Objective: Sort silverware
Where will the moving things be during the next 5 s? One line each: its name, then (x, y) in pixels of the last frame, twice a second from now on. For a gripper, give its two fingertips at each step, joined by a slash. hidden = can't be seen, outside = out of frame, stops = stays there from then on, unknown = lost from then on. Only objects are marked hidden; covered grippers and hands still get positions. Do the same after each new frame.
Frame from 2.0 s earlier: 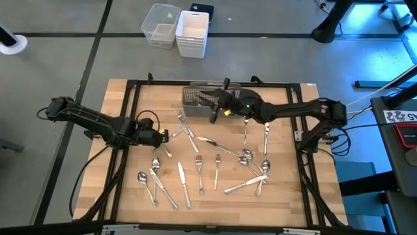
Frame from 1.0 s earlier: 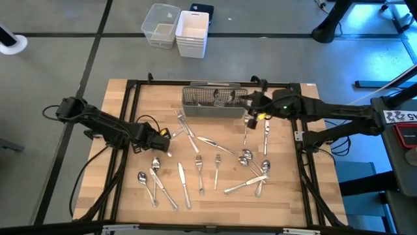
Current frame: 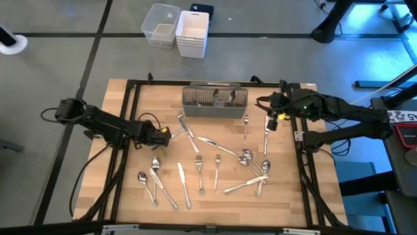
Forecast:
large silver fork: (161, 139) (177, 129) (185, 99) (193, 88) (197, 95) (198, 99) (198, 100) (198, 100) (198, 100) (197, 100) (193, 99)
robot's left gripper: (159, 139)/(159, 138) (179, 122)/(180, 122) (190, 89)/(191, 89) (198, 82)/(199, 82) (200, 88)/(203, 89) (200, 86)/(203, 88) (200, 103)/(203, 106) (201, 123)/(203, 126) stops
robot's right gripper: (256, 104)/(257, 99) (266, 97)/(268, 92) (267, 97)/(269, 92) (262, 103)/(264, 98) (260, 107)/(262, 103) (260, 108)/(262, 104) (261, 113)/(263, 109) (251, 115)/(254, 113) (246, 123)/(249, 122) (244, 125)/(247, 124) (246, 125)/(246, 125)

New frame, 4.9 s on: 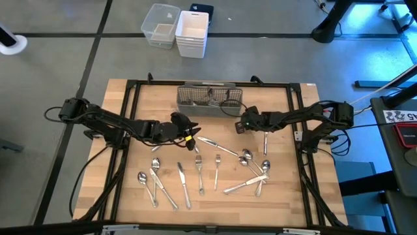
small silver fork: (248, 123) (254, 125) (250, 121) (231, 109) (212, 98) (193, 94) (194, 97) (195, 101) stops
robot's left gripper: (199, 124)/(201, 128) (199, 124)/(201, 128) (198, 125)/(201, 128) (197, 124)/(200, 127) (197, 124)/(200, 127) (197, 124)/(199, 127) (196, 124)/(199, 127) (196, 124)/(199, 127) (196, 124)/(199, 127) (183, 127)/(186, 128) (173, 163)/(176, 164)
robot's right gripper: (246, 124)/(246, 124) (250, 125)/(250, 125) (252, 115)/(252, 115) (237, 101)/(237, 101) (212, 88)/(212, 88) (189, 92)/(189, 92) (193, 92)/(194, 91) (193, 93)/(194, 91) (196, 90)/(198, 88) (212, 79)/(214, 77) (226, 89)/(228, 86)

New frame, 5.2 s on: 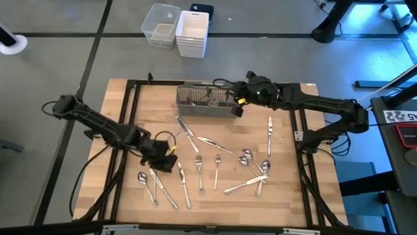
large silver spoon: (155, 178) (155, 178) (155, 178) (155, 178) (156, 178) (156, 178) (155, 177) (170, 173) (199, 136) (213, 95) (220, 87)
robot's left gripper: (167, 172)/(171, 173) (151, 172)/(156, 172) (153, 172)/(157, 173) (156, 171)/(160, 172) (156, 170)/(161, 170) (157, 169)/(160, 171) (158, 170)/(159, 170) (172, 170)/(173, 170) (207, 141)/(207, 141) (210, 85)/(210, 85) (223, 88)/(224, 89)
robot's right gripper: (228, 92)/(230, 89) (228, 95)/(230, 92) (228, 95)/(229, 92) (228, 95)/(230, 92) (228, 95)/(230, 92) (230, 95)/(231, 92) (243, 86)/(245, 83) (252, 88)/(253, 85) (258, 91)/(260, 88) (258, 96)/(260, 93) (259, 99)/(261, 97)

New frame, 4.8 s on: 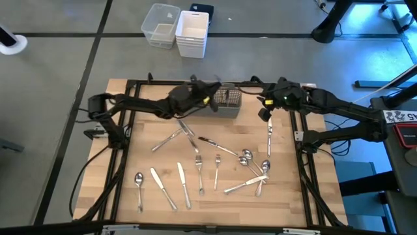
large silver spoon: (220, 85) (221, 91) (222, 95) stops
large silver fork: (200, 174) (200, 174) (200, 174) (200, 174) (200, 174) (200, 174) (200, 174) (200, 174) (200, 174) (199, 173) (199, 159)
robot's left gripper: (221, 83)/(221, 84) (223, 95)/(223, 95) (222, 96)/(224, 99) (223, 93)/(226, 98) (229, 104)/(231, 110) (225, 142)/(226, 148) (202, 172)/(205, 176) (195, 170)/(200, 173) (199, 171)/(203, 174) (203, 168)/(204, 169) (206, 161)/(206, 162)
robot's right gripper: (258, 98)/(259, 95) (265, 105)/(267, 103) (263, 118)/(265, 117) (260, 126)/(262, 124) (259, 127)/(260, 125) (256, 144)/(256, 141) (252, 157)/(252, 154) (245, 156)/(244, 153) (241, 157)/(241, 154) (237, 156)/(236, 153) (229, 159)/(227, 156)

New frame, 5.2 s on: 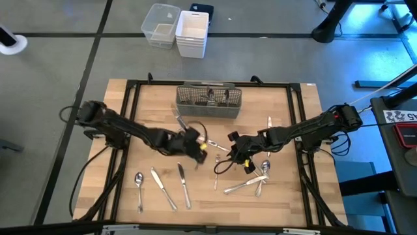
large silver fork: (199, 150) (186, 101) (190, 93) (195, 85) (199, 95) (200, 99) stops
robot's left gripper: (204, 145)/(205, 145) (186, 92)/(187, 92) (190, 78)/(190, 78) (195, 82)/(195, 82) (196, 86)/(200, 87) (195, 85)/(200, 86) (199, 104)/(203, 108) (193, 128)/(196, 132) (193, 133)/(197, 137) stops
robot's right gripper: (229, 159)/(227, 156) (229, 159)/(227, 156) (228, 159)/(227, 156) (229, 159)/(227, 156) (229, 159)/(227, 156) (229, 159)/(227, 156) (227, 161)/(225, 158) (221, 169)/(218, 167) (218, 164)/(216, 162) (215, 164)/(213, 162) (221, 167)/(215, 163)

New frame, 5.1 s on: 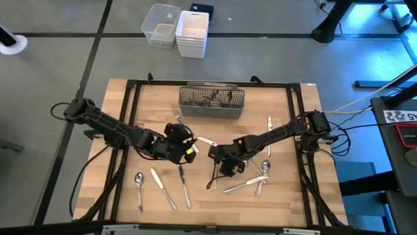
small silver fork: (217, 171) (217, 171) (218, 162) (217, 156) (213, 141) (207, 120) (210, 91) (212, 86) (211, 91) (211, 96) (210, 99)
robot's left gripper: (194, 135)/(197, 139) (194, 135)/(197, 139) (194, 135)/(197, 139) (194, 139)/(197, 143) (192, 145)/(195, 149) (182, 137)/(185, 141) (176, 135)/(180, 139) stops
robot's right gripper: (221, 167)/(215, 164) (222, 165)/(217, 162) (219, 162)/(219, 162) (217, 160)/(216, 160) (216, 142)/(216, 142) (207, 114)/(207, 114) (214, 81)/(214, 81) (213, 82)/(213, 82) (208, 86)/(208, 86) (206, 91)/(202, 91) (204, 87)/(201, 85)

